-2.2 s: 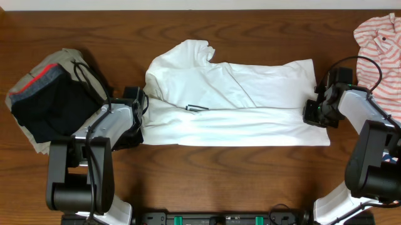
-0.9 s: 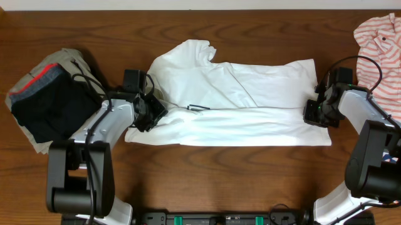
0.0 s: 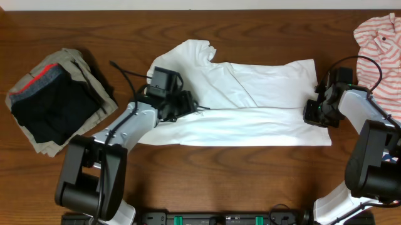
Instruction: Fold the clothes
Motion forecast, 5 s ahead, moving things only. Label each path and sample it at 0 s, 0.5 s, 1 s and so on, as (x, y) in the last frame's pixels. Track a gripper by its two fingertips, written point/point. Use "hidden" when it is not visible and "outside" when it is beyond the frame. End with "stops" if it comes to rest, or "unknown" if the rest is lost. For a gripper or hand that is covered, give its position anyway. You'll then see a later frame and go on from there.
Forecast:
robot's left gripper: (188, 107)/(200, 103) (174, 99)/(188, 93) (182, 110)/(195, 105) (172, 111)/(193, 106) (173, 113)/(193, 109) (178, 115)/(196, 111) (193, 101)/(204, 99) (184, 86)/(203, 84) (159, 30)/(184, 30) (174, 30)/(196, 34) (183, 42)/(200, 45)
robot's right gripper: (308, 121)/(311, 122) (308, 121)/(311, 122) (308, 121)/(311, 122) (308, 121)/(311, 122) (308, 121)/(311, 122) (308, 122)/(311, 122) (308, 122)/(311, 122) (309, 125)/(313, 126) (317, 83)/(331, 86) (315, 89)/(329, 92) (316, 89)/(329, 92)

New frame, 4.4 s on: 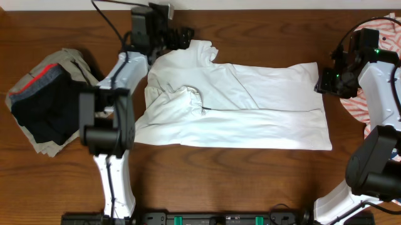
white t-shirt: (226, 104) (227, 104) (227, 103) (228, 102) (229, 101) (229, 102) (229, 104) (229, 111) (230, 117) (229, 120) (226, 122)
robot's left gripper: (172, 28)/(194, 31) (180, 41)/(200, 44) (193, 49)/(193, 49) (186, 33)/(187, 33) (187, 39)/(188, 39) (187, 42)/(187, 42) (186, 51)/(186, 51) (178, 61)/(179, 61) (172, 85)/(172, 85) (170, 103)/(171, 103) (164, 115)/(167, 114)
robot's right gripper: (316, 88)/(329, 92) (316, 89)/(329, 92) (316, 89)/(327, 91) (321, 68)/(330, 70) (309, 69)/(320, 70) (312, 65)/(312, 65) (315, 67)/(315, 67) (324, 76)/(324, 76) (339, 96)/(339, 96) (340, 102)/(340, 103) (334, 113)/(338, 114)

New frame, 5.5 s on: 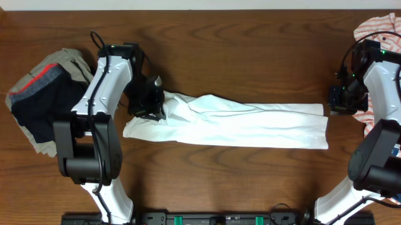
robot's left gripper: (163, 119)/(166, 118) (163, 140)/(166, 139) (153, 130)/(153, 130) (165, 113)/(166, 113) (156, 125)/(158, 125) (154, 133)/(155, 133) (150, 110)/(156, 109) (168, 114)/(173, 114) stops
robot's right gripper: (332, 112)/(337, 113) (332, 112)/(337, 112) (332, 111)/(337, 112) (332, 111)/(337, 111) (332, 111)/(337, 112) (329, 111)/(334, 112) (322, 113)/(333, 115) (316, 122)/(330, 125) (310, 123)/(325, 127) (305, 120)/(317, 124) (306, 120)/(319, 125)

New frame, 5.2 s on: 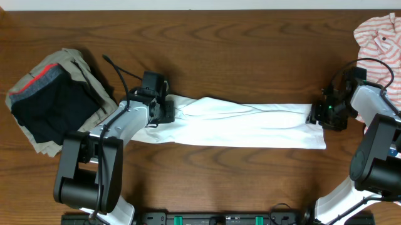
white t-shirt: (226, 123) (226, 123) (226, 123) (230, 123) (242, 122) (243, 121) (228, 122) (226, 122) stops
robot's left gripper: (165, 114)/(171, 114) (165, 114)/(171, 114) (165, 114)/(171, 114) (164, 114)/(171, 114) (157, 104)/(174, 103) (157, 102)/(174, 102) (157, 102)/(174, 102) (156, 103)/(174, 102) (152, 106)/(178, 105) (159, 117)/(184, 115) (181, 123)/(181, 123)
robot's right gripper: (308, 122)/(322, 126) (314, 123)/(329, 128) (307, 123)/(321, 127) (308, 125)/(308, 125) (333, 117)/(333, 117) (309, 104)/(309, 104) (264, 105)/(264, 105) (242, 110)/(249, 109) (269, 106)/(276, 106) (275, 105)/(281, 105) (275, 106)/(281, 105)

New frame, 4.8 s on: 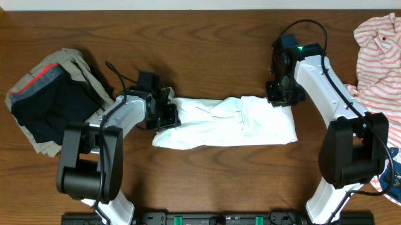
white t-shirt: (226, 122) (221, 124) (191, 118) (182, 112) (193, 113) (204, 115) (207, 115) (207, 115) (206, 119) (206, 128) (207, 134)
robot's left gripper: (179, 123)/(181, 122) (173, 126)/(173, 126) (131, 117)/(132, 117) (144, 93)/(144, 93) (198, 104)/(199, 104) (226, 118)/(251, 121) (172, 102)/(200, 99) (166, 99)/(190, 95) (168, 113)/(191, 111) (166, 136)/(189, 134) (163, 150)/(190, 149)
robot's right gripper: (275, 106)/(281, 105) (275, 106)/(281, 105) (290, 105)/(295, 105) (304, 107)/(309, 108) (304, 109)/(309, 110) (302, 109)/(307, 109) (261, 105)/(266, 105) (218, 104)/(220, 103) (232, 123)/(234, 122) (233, 119)/(238, 117) (238, 83)/(243, 81)

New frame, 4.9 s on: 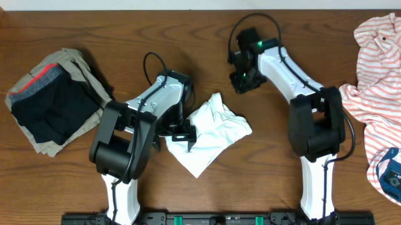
white t-shirt: (207, 134) (207, 134) (207, 134) (214, 123) (219, 116) (220, 114) (220, 113) (220, 113) (220, 113) (220, 113) (200, 108)
robot's left gripper: (164, 151)/(191, 150) (155, 112)/(185, 111) (167, 113)/(193, 116) (167, 137)/(192, 139) (169, 128)/(194, 130) (184, 98)/(207, 101) (190, 110)/(211, 112) (199, 113)/(218, 113) (206, 116)/(220, 115) (213, 117)/(214, 117) (193, 117)/(194, 117)
robot's right gripper: (237, 90)/(242, 88) (247, 87)/(252, 86) (220, 124)/(223, 122) (215, 118)/(222, 113) (220, 104)/(230, 98) (224, 97)/(237, 89) (227, 96)/(240, 88) (227, 108)/(239, 101) (228, 108)/(239, 101) (228, 109)/(239, 102) (234, 97)/(248, 90)

